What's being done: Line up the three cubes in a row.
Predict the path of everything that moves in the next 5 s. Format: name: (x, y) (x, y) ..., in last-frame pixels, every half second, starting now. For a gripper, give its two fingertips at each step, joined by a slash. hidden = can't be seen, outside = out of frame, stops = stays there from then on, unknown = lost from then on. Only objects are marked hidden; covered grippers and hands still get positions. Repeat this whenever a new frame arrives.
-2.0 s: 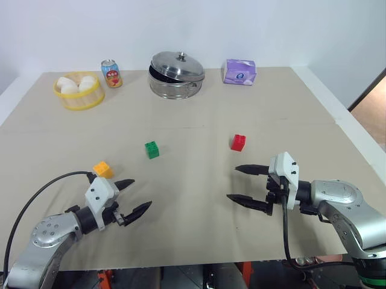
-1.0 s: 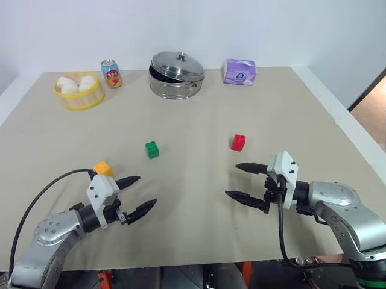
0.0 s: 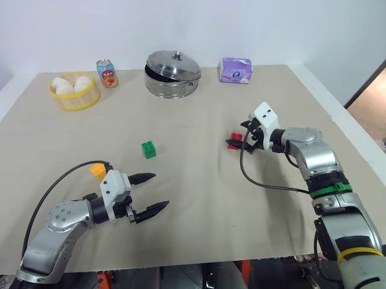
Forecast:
red cube: (235, 141) (232, 140) (231, 140) (222, 148) (205, 164) (204, 176) (205, 178) stops
left gripper: (156, 175)/(169, 201) (154, 176)/(168, 202) (153, 175)/(168, 200) (150, 179)/(164, 204) (146, 183)/(159, 209) (148, 185)/(160, 213) (153, 185)/(165, 215) (152, 182)/(164, 211) (137, 163)/(156, 179) (123, 144)/(148, 148) (125, 145)/(151, 148)
right gripper: (240, 124)/(226, 140) (235, 132)/(221, 151) (231, 132)/(220, 144) (217, 142)/(211, 153) (196, 161)/(194, 172) (194, 173)/(194, 185) (194, 175)/(195, 187) (194, 158)/(194, 184) (197, 147)/(194, 175) (199, 146)/(195, 176) (200, 148)/(196, 178)

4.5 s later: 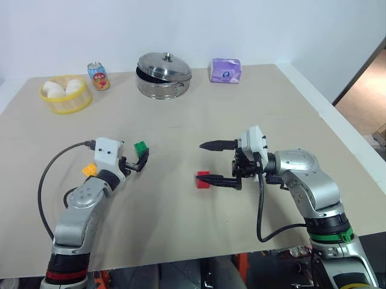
green cube: (141, 150) (141, 150) (141, 150) (141, 150) (140, 149) (144, 154) (155, 168) (164, 182) (170, 181) stops
left gripper: (123, 144)/(148, 148) (125, 145)/(151, 148) (127, 146)/(154, 148) (129, 147)/(154, 148) (133, 146)/(150, 147) (138, 150)/(153, 154) (154, 162)/(163, 174) (167, 173)/(173, 191) (173, 173)/(175, 192) (175, 173)/(173, 190) (176, 174)/(172, 192)
right gripper: (199, 146)/(195, 176) (200, 148)/(196, 178) (201, 149)/(198, 179) (200, 147)/(196, 177) (199, 145)/(195, 175) (200, 146)/(196, 176) (202, 146)/(198, 177) (203, 147)/(200, 178) (204, 147)/(201, 178) stops

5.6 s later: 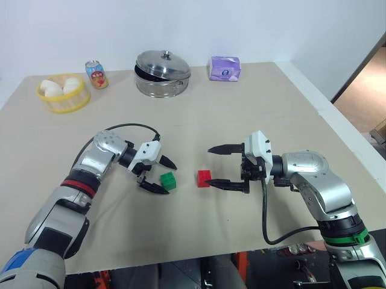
yellow cube: hidden hidden hidden hidden hidden (93, 171) (93, 171) (92, 171) (91, 170) (97, 172) (118, 175)
left gripper: (177, 169)/(169, 193) (174, 166)/(173, 190) (169, 165)/(175, 188) (153, 168)/(164, 187) (116, 162)/(136, 170) (78, 157)/(108, 154) (69, 165)/(98, 158) (72, 171)/(101, 163) (77, 171)/(101, 164) (90, 172)/(105, 169) (116, 172)/(127, 178)
right gripper: (207, 151)/(204, 181) (206, 150)/(203, 180) (205, 148)/(201, 178) (203, 148)/(199, 178) (200, 149)/(199, 180) (198, 151)/(199, 181) (199, 152)/(200, 182) (201, 152)/(202, 182) (201, 151)/(202, 181) (200, 150)/(201, 180) (200, 148)/(200, 179)

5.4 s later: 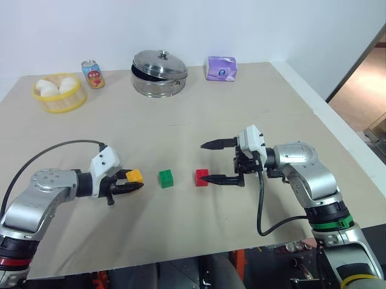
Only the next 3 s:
yellow cube: (134, 178) (132, 182) (131, 182) (130, 183) (129, 184) stops
left gripper: (136, 172)/(144, 184) (135, 175)/(141, 189) (135, 176)/(139, 190) (134, 176)/(137, 191) (133, 163)/(140, 181) (133, 146)/(144, 168) (131, 138)/(148, 161)
right gripper: (200, 146)/(200, 178) (200, 147)/(200, 178) (201, 147)/(200, 178) (201, 148)/(201, 179) (206, 144)/(205, 174) (213, 138)/(209, 168) (224, 133)/(219, 163)

